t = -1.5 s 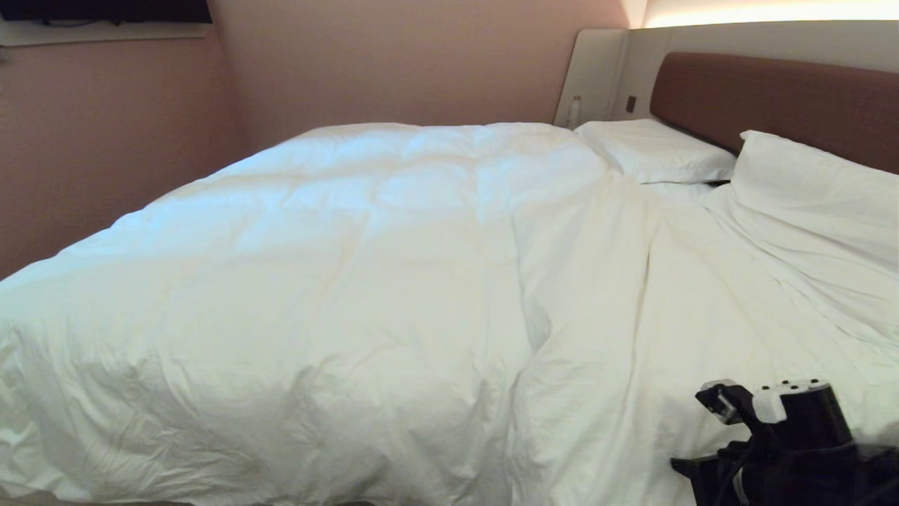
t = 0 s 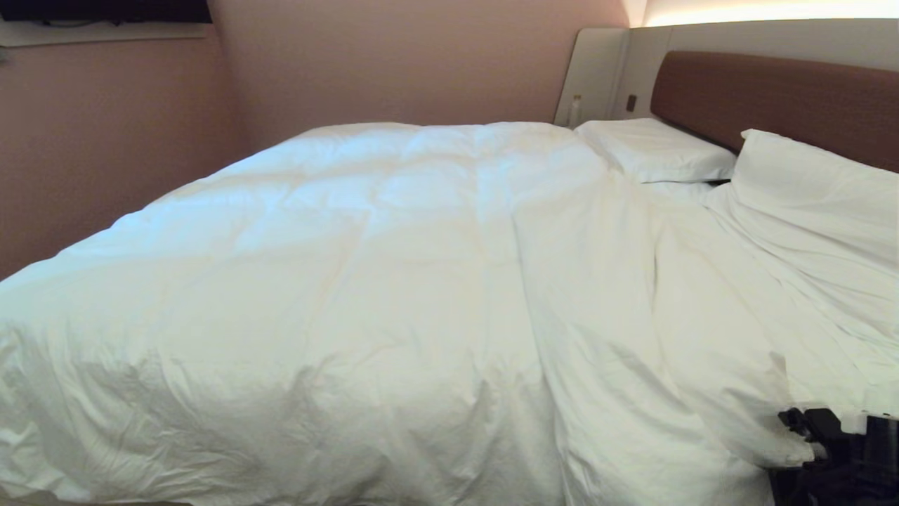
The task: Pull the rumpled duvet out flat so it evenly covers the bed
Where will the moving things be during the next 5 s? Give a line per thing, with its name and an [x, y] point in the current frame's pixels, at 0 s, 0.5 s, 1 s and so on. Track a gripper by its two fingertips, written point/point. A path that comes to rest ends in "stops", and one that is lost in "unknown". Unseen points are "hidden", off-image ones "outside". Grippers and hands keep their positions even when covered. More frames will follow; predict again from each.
white duvet: [416, 327] [413, 327] [410, 326] [407, 326] [406, 312] [405, 301] stops
robot's right gripper: [775, 474]/[776, 474] [714, 452]/[714, 452] [666, 444]/[667, 444] [653, 447]/[653, 447] [653, 451]/[653, 451] [654, 451]/[654, 451] [667, 435]/[668, 435] [708, 470]/[708, 470] [712, 460]/[713, 460] [699, 467]/[737, 471] [670, 442]/[725, 447]

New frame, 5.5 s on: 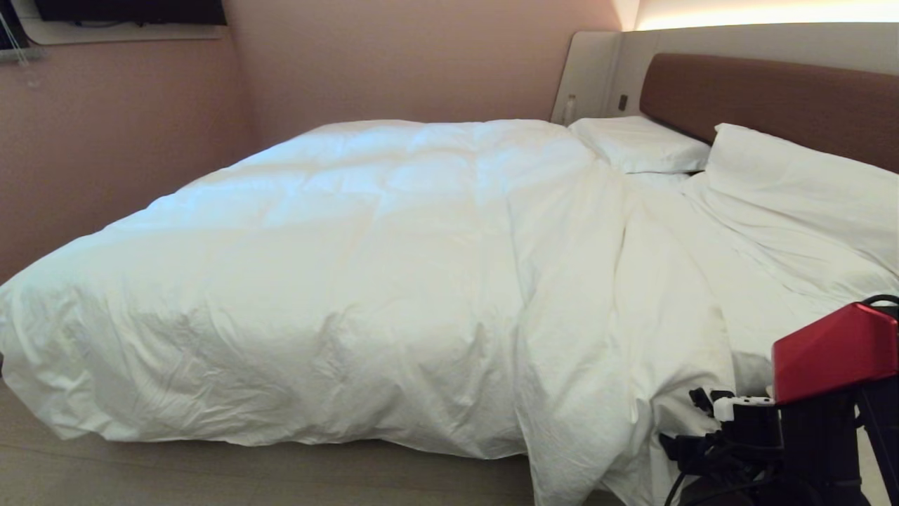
white duvet: [405, 299] [405, 299] [407, 300] [410, 301] [413, 303] [427, 303] [456, 304] [451, 309] [430, 305] [420, 303] [420, 304]
robot's right gripper: [659, 440]/[718, 443] [680, 444]/[699, 444] [703, 452]/[703, 452] [732, 439]/[732, 439] [745, 440]/[746, 440] [769, 372]/[769, 372] [897, 191]/[897, 191] [884, 310]/[885, 310] [883, 447]/[883, 447] outside outside

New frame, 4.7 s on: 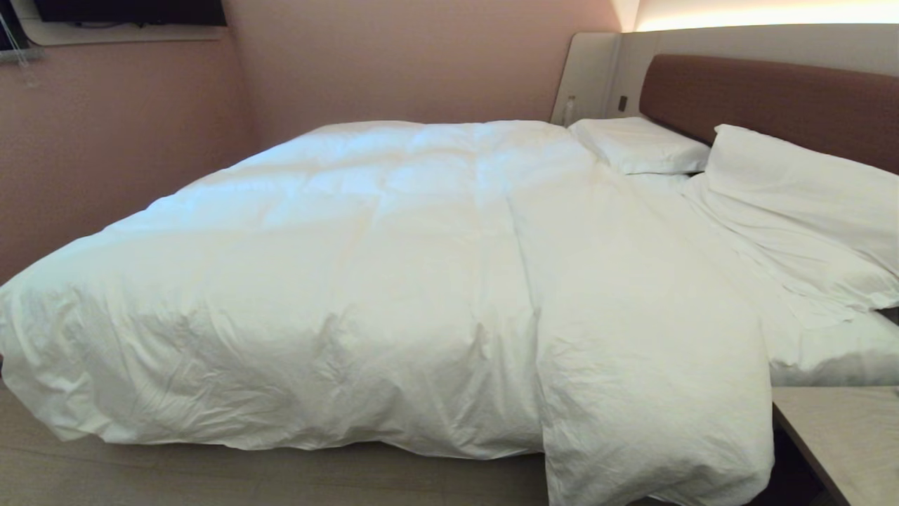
robot's right gripper: outside [870, 502]/[871, 502] [806, 445]/[806, 445] [769, 428]/[770, 428] [780, 412]/[780, 412] [866, 421]/[867, 421] outside outside outside outside outside

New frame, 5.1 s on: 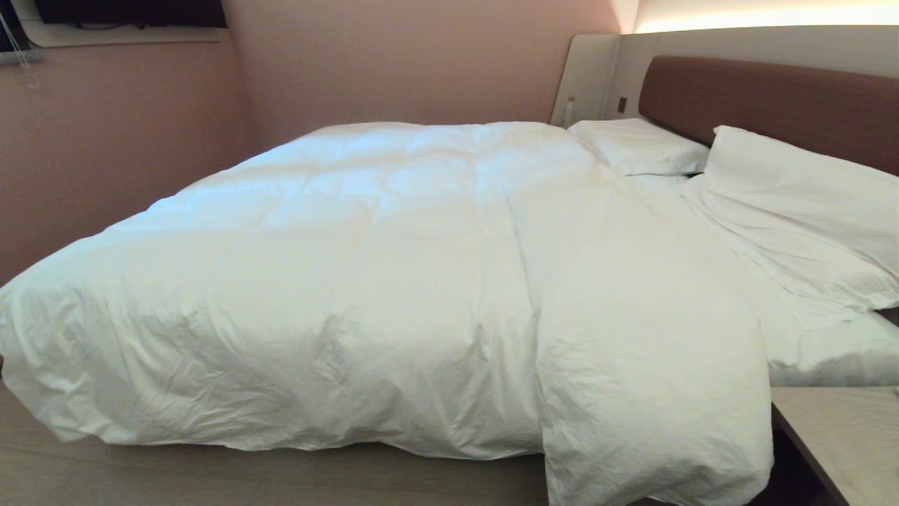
white duvet: [420, 304] [420, 304] [420, 304] [420, 304] [422, 304] [439, 304] [475, 304] [509, 304] [538, 302] [563, 300] [583, 298]

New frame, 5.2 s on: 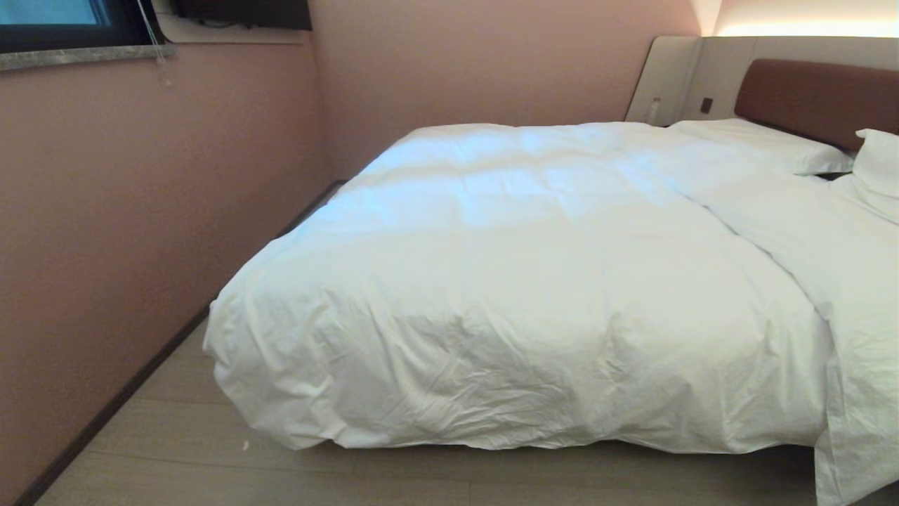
white duvet: [591, 297] [610, 293] [629, 290] [648, 288] [667, 287] [685, 285] [698, 283] [695, 274] [693, 265] stops

